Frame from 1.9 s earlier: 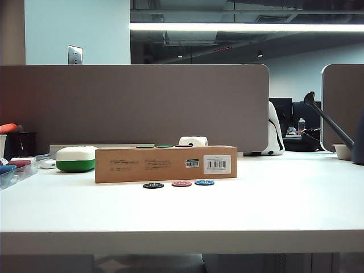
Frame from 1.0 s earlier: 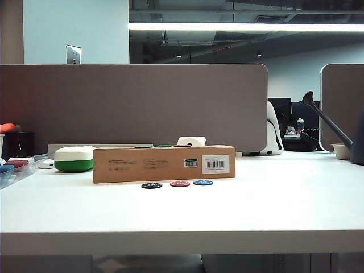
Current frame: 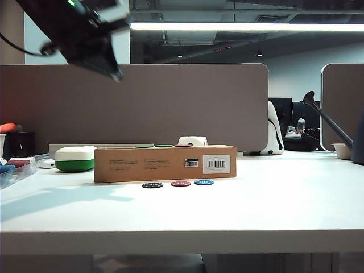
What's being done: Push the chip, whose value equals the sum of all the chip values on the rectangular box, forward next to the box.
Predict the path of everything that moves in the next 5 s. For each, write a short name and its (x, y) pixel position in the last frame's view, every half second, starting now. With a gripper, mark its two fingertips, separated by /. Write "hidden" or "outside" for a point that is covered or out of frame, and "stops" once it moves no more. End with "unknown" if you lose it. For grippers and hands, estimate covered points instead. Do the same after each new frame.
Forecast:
robot's left gripper: (119, 76)/(119, 76) (143, 101)/(143, 101) (145, 97)/(145, 97) (134, 100)/(134, 100) (134, 106)/(134, 106) (145, 103)/(145, 103) stops
robot's right gripper: outside outside outside outside outside outside (286, 126)/(286, 126) (219, 170)/(219, 170) (209, 185)/(209, 185) stops

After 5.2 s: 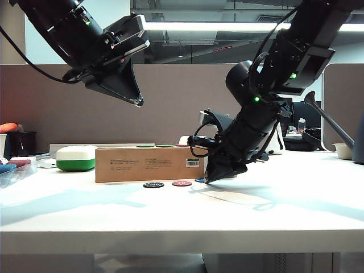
robot's left gripper: (143, 102)/(143, 102) (143, 102)/(143, 102) (143, 103)/(143, 103) (141, 92)/(141, 92) (111, 59)/(111, 59) (49, 30)/(49, 30) outside outside outside outside outside
robot's right gripper: (206, 184)/(206, 184) (207, 183)/(207, 183) (214, 131)/(214, 131) (224, 72)/(224, 72) outside outside outside outside stops

